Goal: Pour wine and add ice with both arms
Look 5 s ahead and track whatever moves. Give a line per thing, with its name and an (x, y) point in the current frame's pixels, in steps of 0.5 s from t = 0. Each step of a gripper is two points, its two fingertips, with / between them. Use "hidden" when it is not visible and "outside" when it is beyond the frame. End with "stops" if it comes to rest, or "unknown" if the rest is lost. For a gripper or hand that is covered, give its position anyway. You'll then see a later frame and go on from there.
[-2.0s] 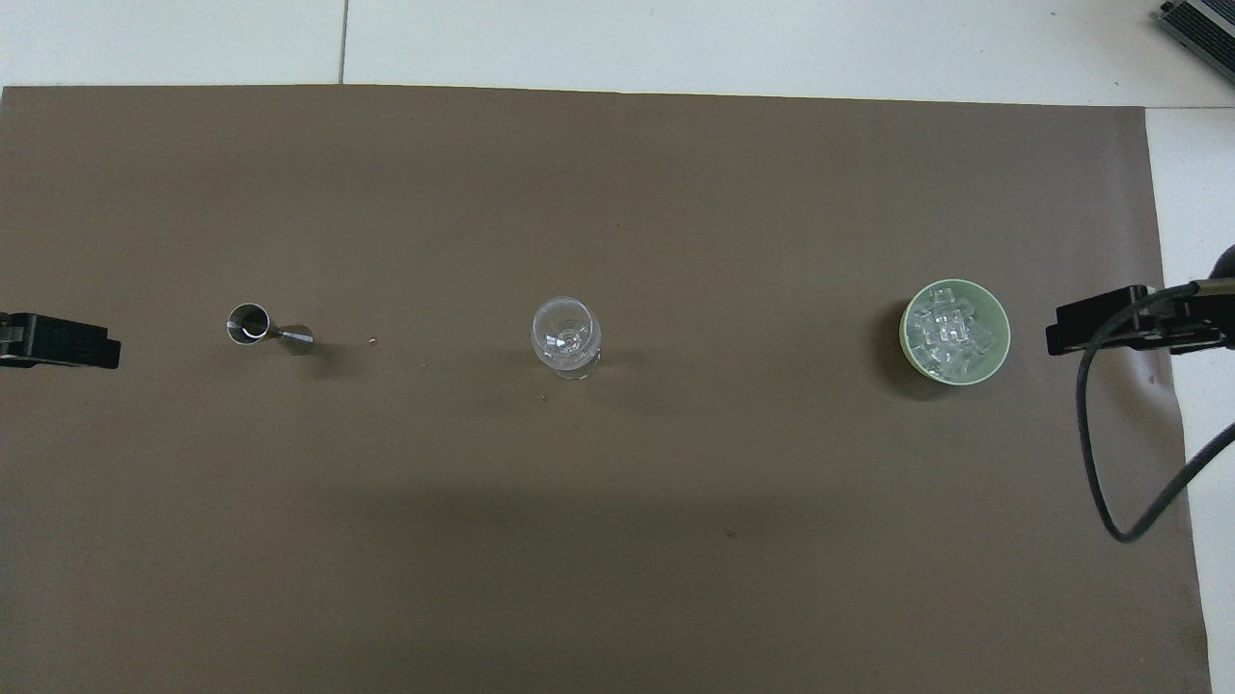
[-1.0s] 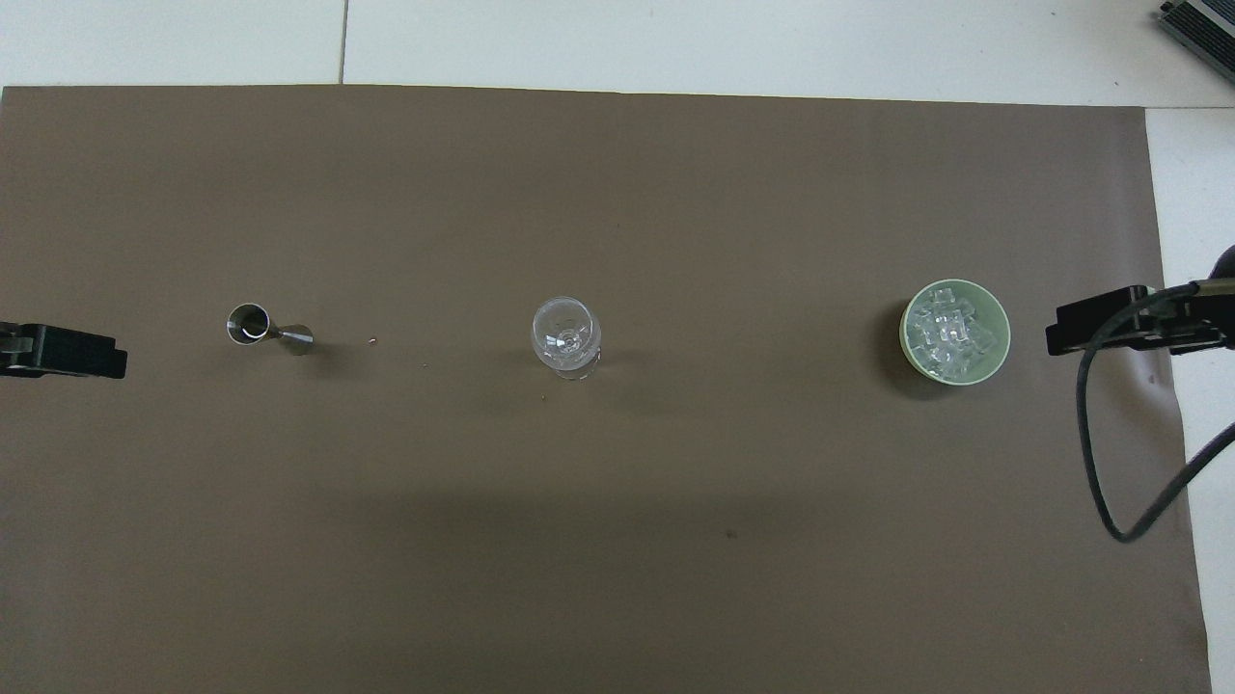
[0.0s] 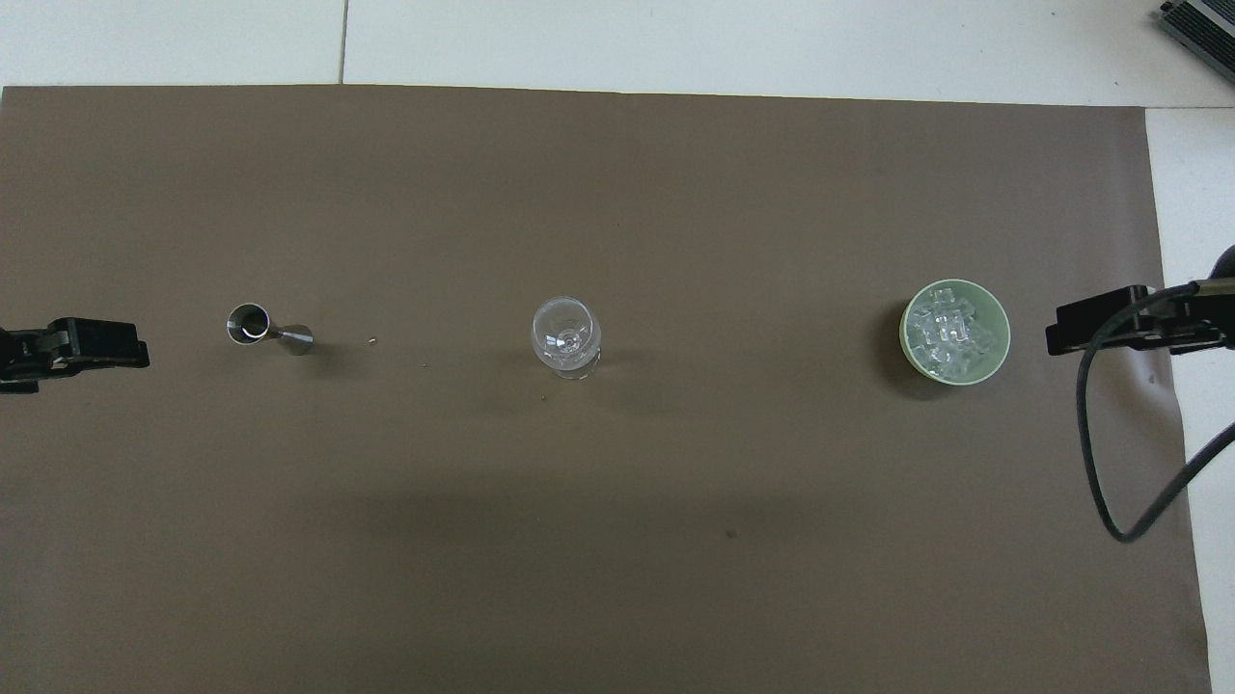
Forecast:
robot's left gripper: (138, 351)/(35, 378) (142, 336)/(55, 391) (143, 334)/(83, 412) (144, 354)/(104, 438) (130, 363)/(123, 451) (149, 335)/(176, 412) (161, 329)/(199, 393) (185, 330)/(224, 385) (223, 319)/(263, 371) (247, 312)/(291, 362) (253, 311)/(298, 359)

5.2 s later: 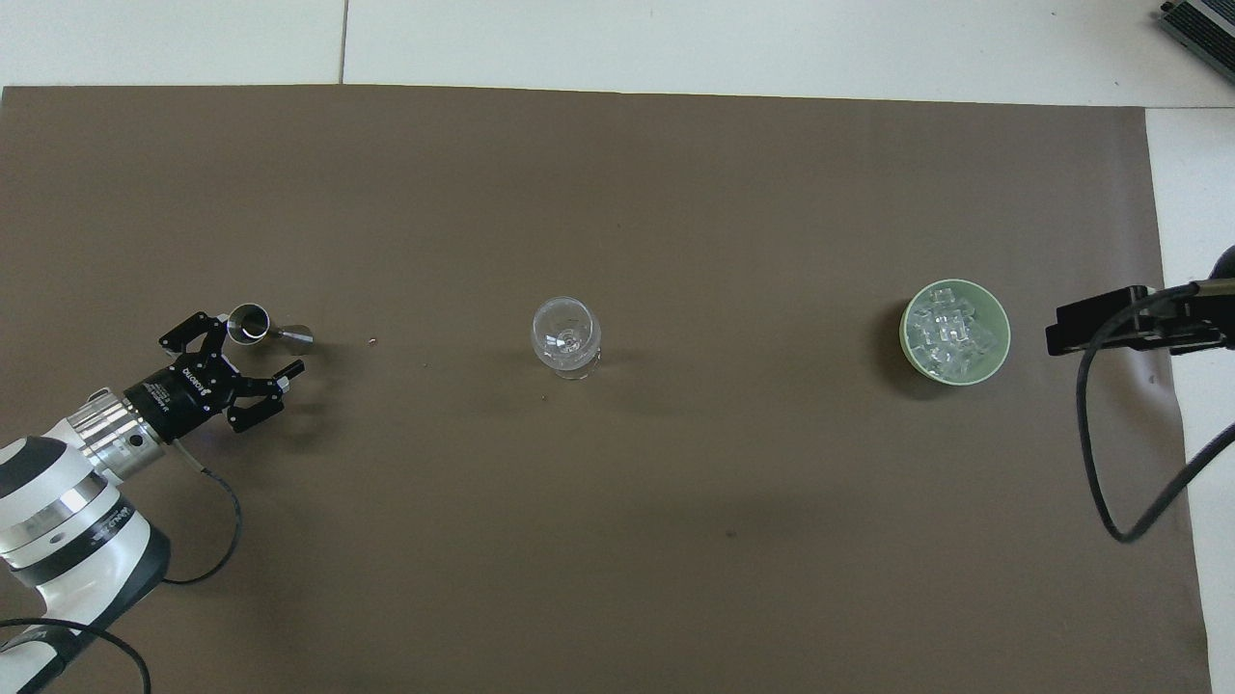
steel jigger: (270, 330) (271, 330) (271, 329) (265, 325) (269, 305) (298, 271) (341, 249) (392, 255) (449, 269) (493, 287) (510, 296)
robot's left gripper: (254, 309)/(298, 354) (268, 311)/(299, 342) (277, 315)/(291, 328) (273, 311)/(283, 321) (283, 275)/(295, 285) (307, 248)/(319, 257) (355, 236)/(368, 248) (424, 244)/(436, 258) (478, 259)/(489, 275) (499, 266)/(508, 283) (516, 277)/(524, 294)

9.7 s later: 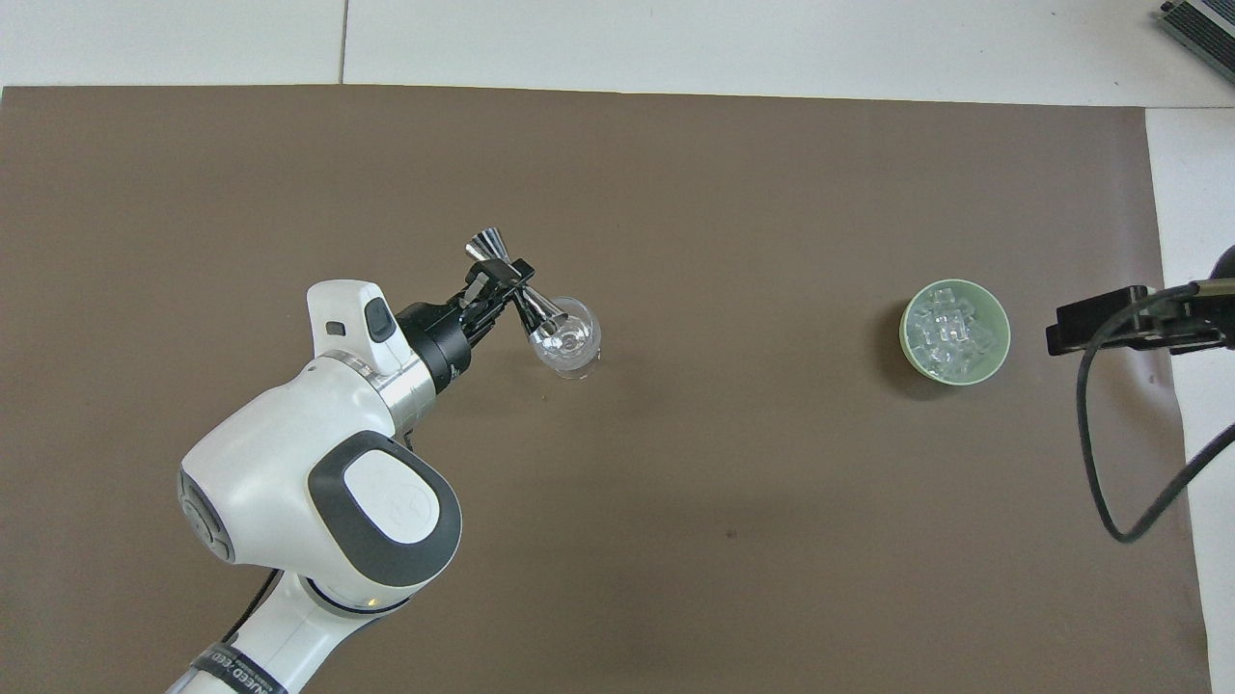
steel jigger: (517, 281) (515, 278) (509, 265) (514, 265) (517, 266) (518, 267) (516, 268) (507, 270) (469, 262) (404, 256) (337, 259)
robot's left gripper: (525, 262)/(519, 275) (522, 259)/(515, 271) (514, 240)/(508, 253) (523, 246)/(516, 259) (523, 245)/(517, 258) (526, 247)/(520, 259) (527, 246)/(521, 259) (514, 246)/(513, 261) (464, 233)/(470, 250) (399, 241)/(411, 257) (343, 250)/(356, 262)

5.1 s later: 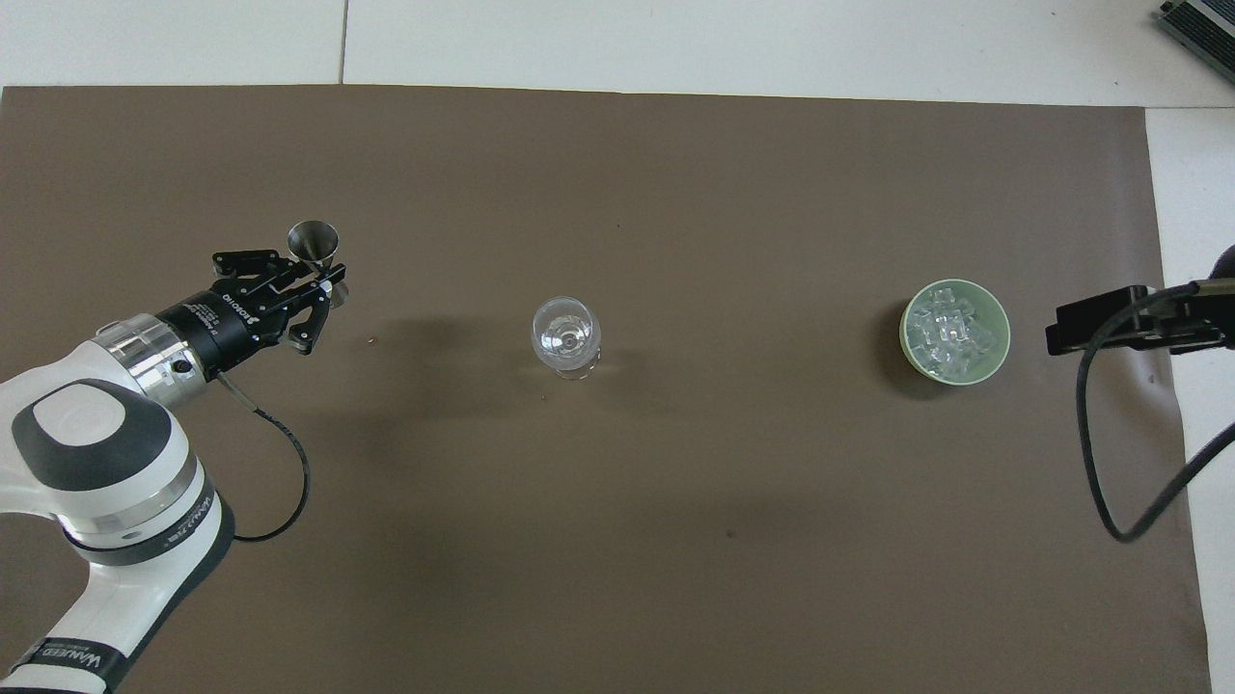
steel jigger: (320, 260) (279, 285) (291, 305) (259, 321) (259, 338) stops
robot's left gripper: (326, 253)/(340, 265) (289, 274)/(300, 286) (302, 295)/(310, 308) (270, 309)/(279, 321) (272, 326)/(280, 338) (273, 328)/(285, 346) (248, 312)/(284, 368) (202, 310)/(235, 373) (135, 298)/(157, 374) (71, 265)/(69, 347) (44, 239)/(8, 313)
robot's right gripper: (1170, 340)/(1056, 340) (1170, 340)/(1056, 340) (1170, 340)/(1056, 340) (1170, 340)/(1056, 340) (1171, 342)/(1058, 342) (1128, 299)/(1028, 294) (1069, 303)/(983, 297) (1017, 304)/(943, 302) (978, 318)/(918, 317) (969, 330)/(928, 332) (969, 319)/(949, 321)

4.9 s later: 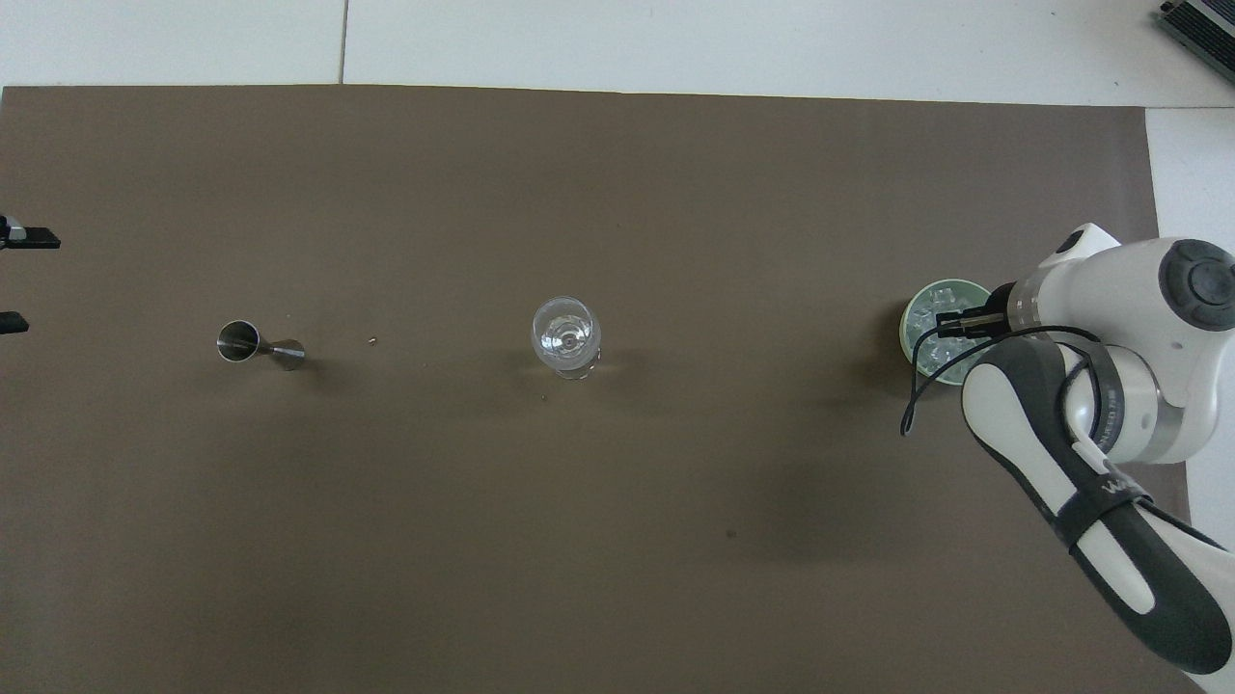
clear ice cube: (944, 324) hidden hidden hidden hidden hidden hidden hidden (565, 337) stops
robot's left gripper: (46, 238)/(18, 316) (79, 240)/(3, 286) (131, 277)/(31, 289) (123, 343)/(15, 343) (133, 378)/(23, 374) stops
robot's right gripper: (962, 326)/(943, 328) (957, 284)/(935, 288) (790, 287)/(766, 287) (628, 322)/(604, 321) (587, 321)/(564, 320) (578, 333)/(552, 333) (578, 333)/(551, 333) (585, 333)/(545, 333) (669, 321)/(594, 313) (910, 343)/(817, 316) (1138, 336)/(1022, 309)

